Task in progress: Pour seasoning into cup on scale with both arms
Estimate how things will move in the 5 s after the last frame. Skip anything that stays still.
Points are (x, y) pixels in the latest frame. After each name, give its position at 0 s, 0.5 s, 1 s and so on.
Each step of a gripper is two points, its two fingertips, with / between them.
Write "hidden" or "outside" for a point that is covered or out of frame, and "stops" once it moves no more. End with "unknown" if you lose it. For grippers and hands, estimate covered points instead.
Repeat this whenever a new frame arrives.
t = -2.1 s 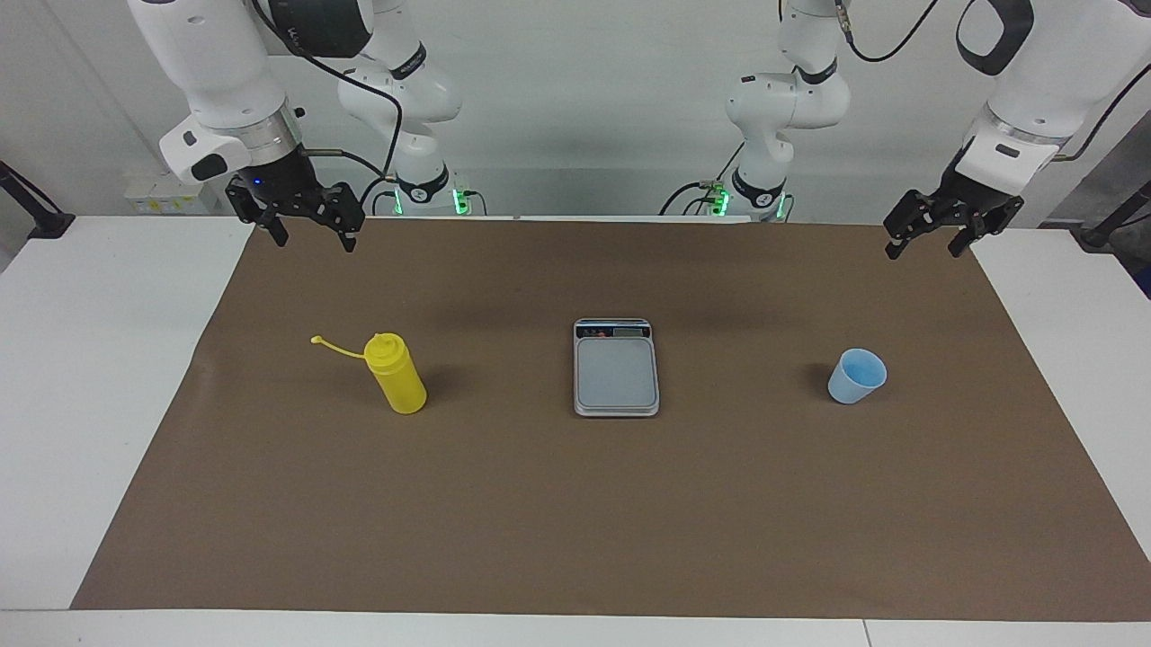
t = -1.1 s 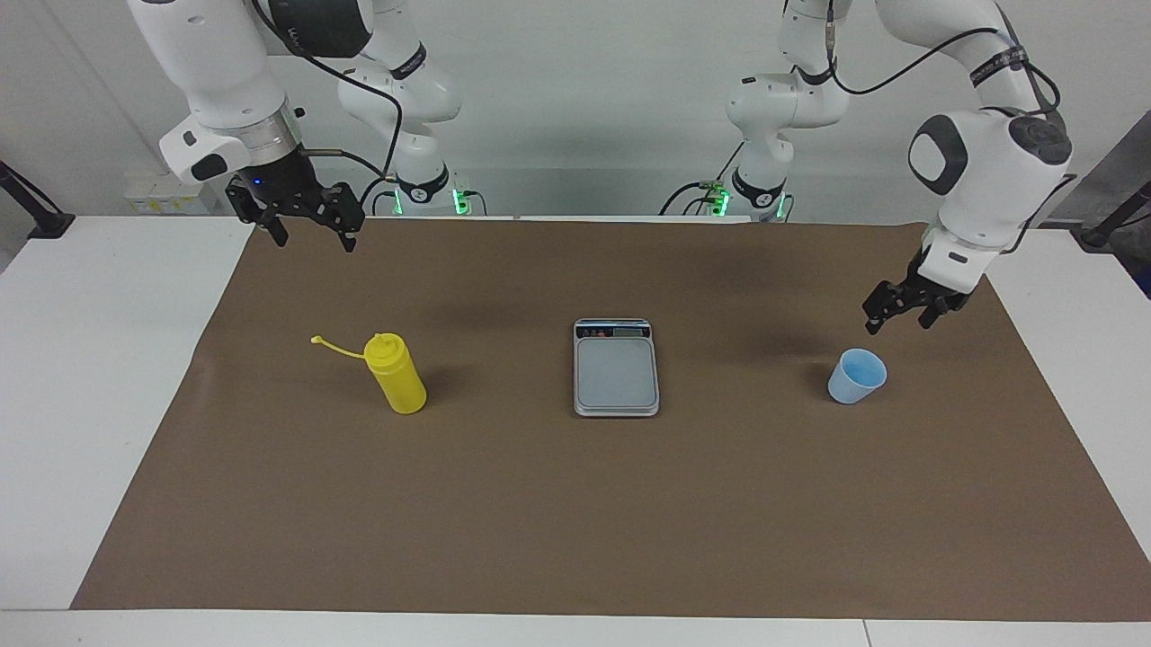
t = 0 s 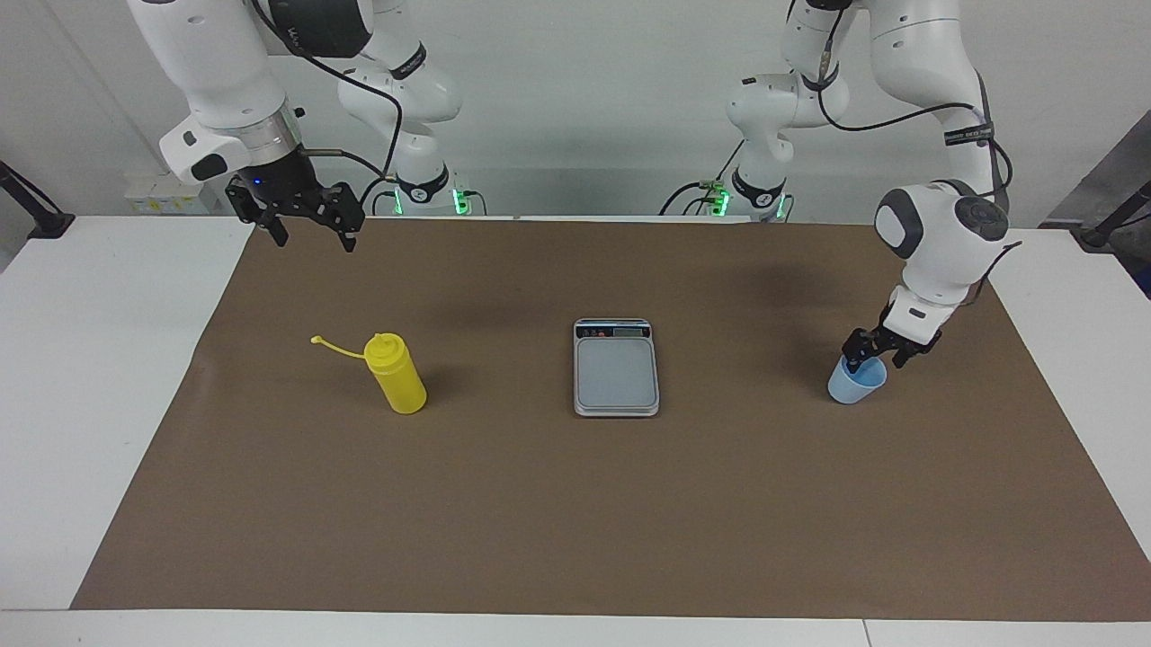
blue plastic cup: (856, 376) (853, 373) (831, 370) (775, 370) (697, 355) (652, 346) (631, 356) stops
robot's left gripper: (854, 369)/(898, 364) (861, 372)/(866, 372) (859, 372)/(861, 371) (786, 368)/(788, 367) (712, 350)/(714, 349) (663, 337)/(665, 336) (645, 358)/(647, 357) (640, 362)/(645, 359) (641, 364)/(664, 349) (724, 335)/(755, 314) (884, 318)/(921, 305)
robot's right gripper: (285, 241)/(348, 246) (285, 241)/(348, 246) (285, 241)/(348, 246) (285, 241)/(348, 246) (285, 241)/(348, 246) (285, 241)/(348, 246) (284, 241)/(348, 246) (284, 241)/(347, 247) (282, 248)/(346, 253) (290, 271)/(354, 268) (288, 300)/(348, 281)

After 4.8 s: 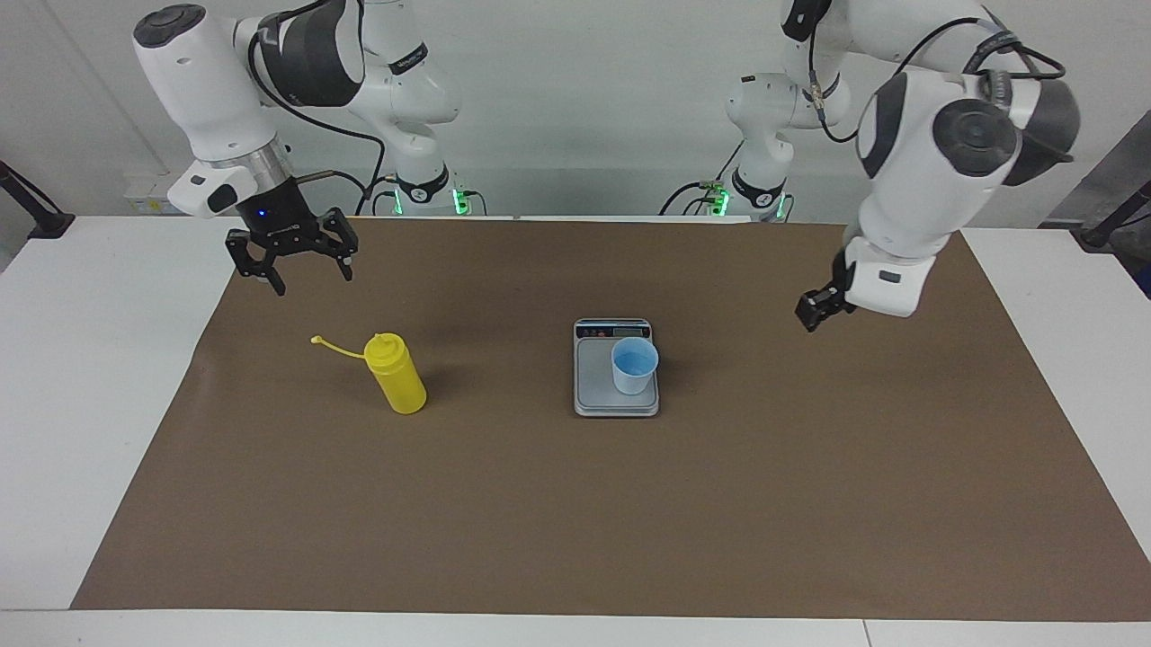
yellow squeeze bottle: (396, 372) (396, 372) (396, 372) (396, 372) (396, 372) (396, 372) (396, 372) (396, 372) (398, 374) (409, 375) (441, 370)
robot's left gripper: (812, 325)/(848, 308) (932, 310)/(971, 303) (898, 307)/(941, 303) (905, 281)/(961, 277) stops
robot's right gripper: (284, 291)/(347, 277) (296, 314)/(351, 287) (312, 332)/(358, 297) (333, 354)/(373, 316) (351, 374)/(387, 334) (366, 390)/(400, 350) (387, 400)/(419, 360) (387, 403)/(420, 363) (395, 403)/(423, 369) (411, 405)/(430, 380) (442, 399)/(461, 374)

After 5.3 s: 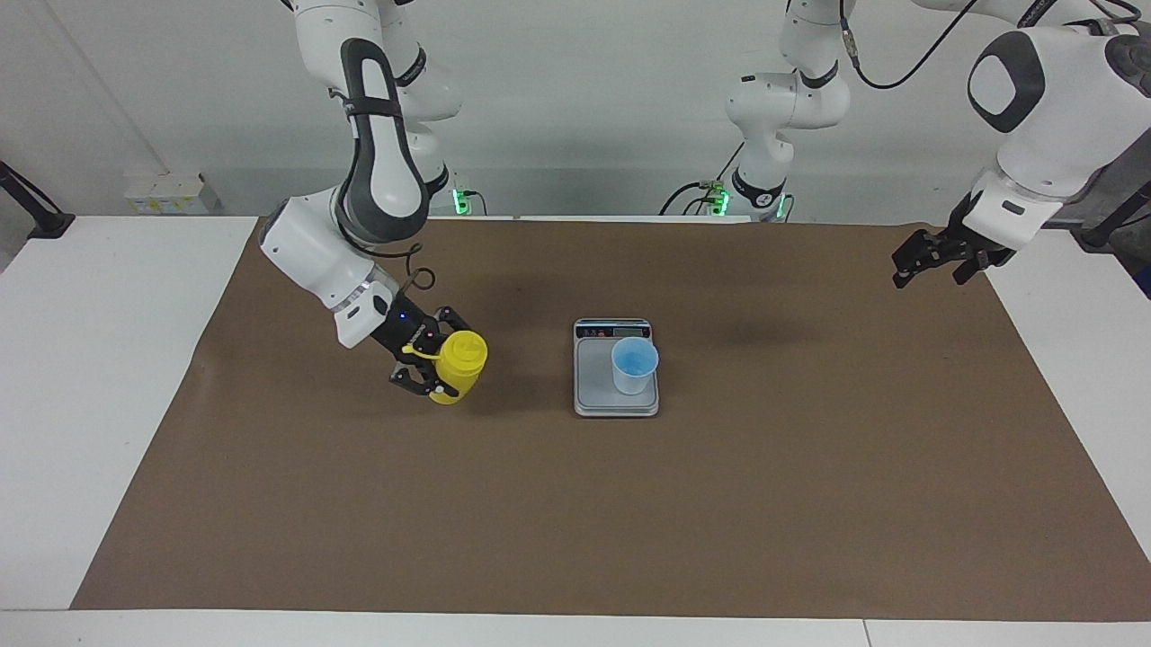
yellow squeeze bottle: (457, 365) (516, 359) (544, 358) (554, 360) (555, 361) (557, 361) (558, 360) (558, 359) (556, 359) (551, 350) (518, 336)
robot's right gripper: (457, 395)/(474, 369) (506, 388)/(522, 363) (537, 384)/(552, 362) (545, 385)/(555, 364) (543, 387)/(545, 370) (546, 386)/(541, 373) (548, 381)/(540, 373) (551, 379)/(542, 373) (548, 378)/(540, 373) (544, 368)/(540, 364) (502, 359)/(509, 350)

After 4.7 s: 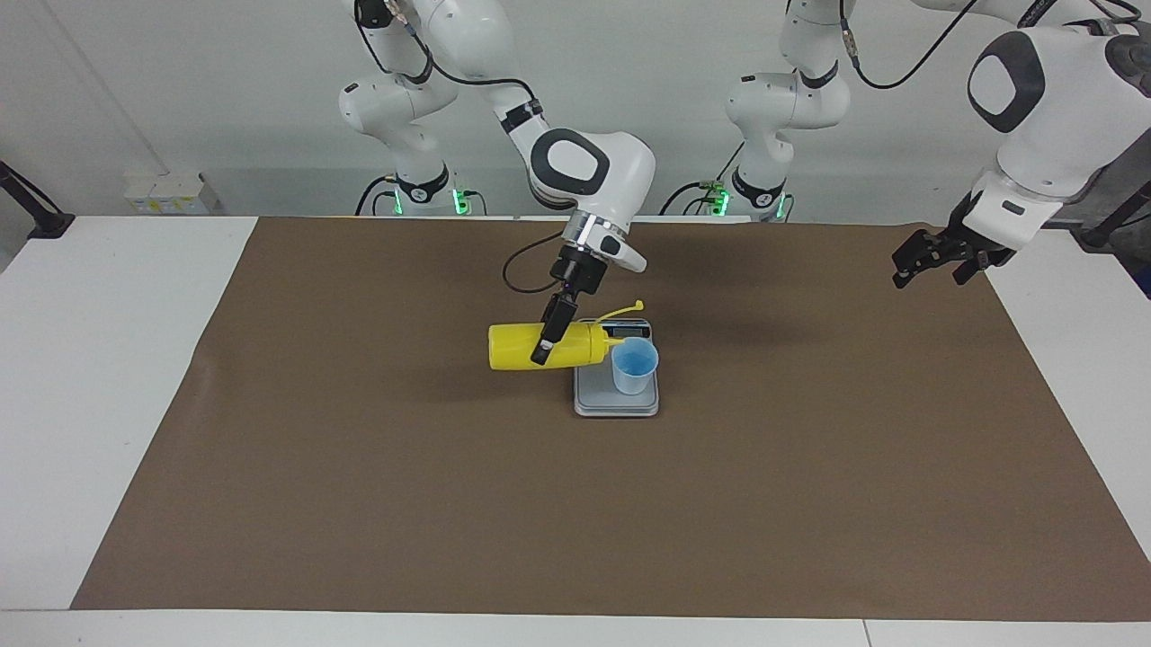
yellow squeeze bottle: (549, 345) (506, 334) (471, 331) (440, 332) (424, 344) (413, 355) (404, 363) stops
robot's right gripper: (536, 363)/(535, 358) (488, 354)/(499, 344) (440, 346)/(459, 331) (428, 362)/(450, 340) (425, 374)/(446, 350) (414, 384)/(434, 361) (402, 392)/(428, 361) (389, 394)/(423, 355) (358, 384)/(390, 347) (308, 366)/(343, 330) (284, 336)/(329, 300)

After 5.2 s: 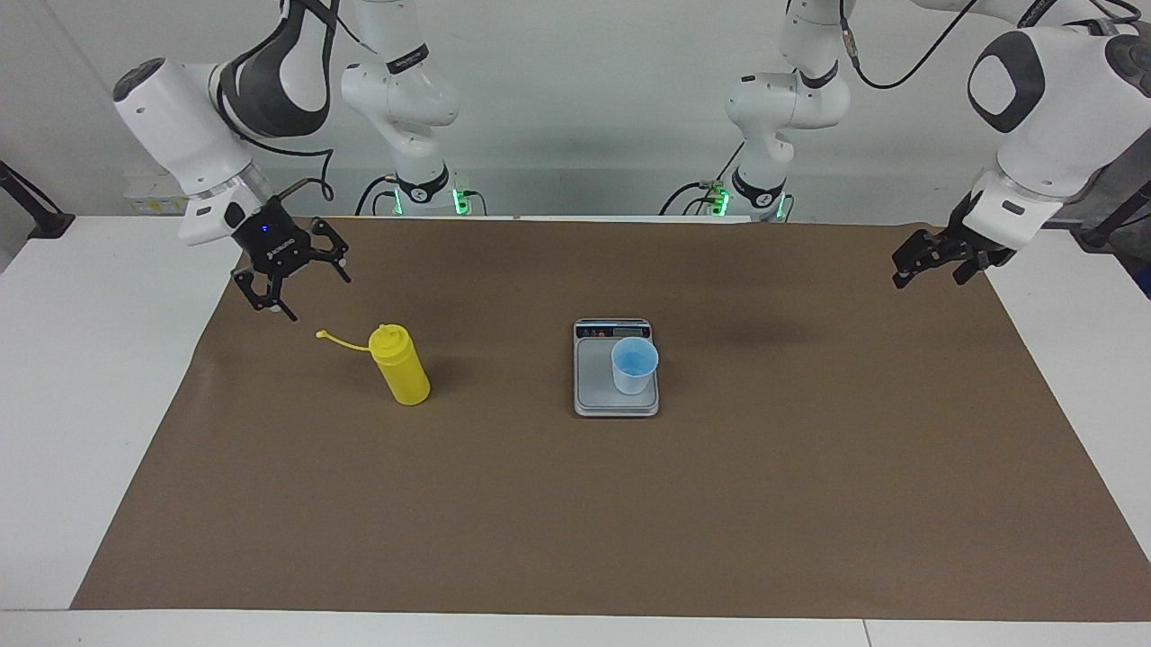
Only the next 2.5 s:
robot's right gripper: (296, 317)/(345, 282) (308, 284)/(373, 267) (282, 269)/(349, 273) (292, 247)/(354, 258) stops

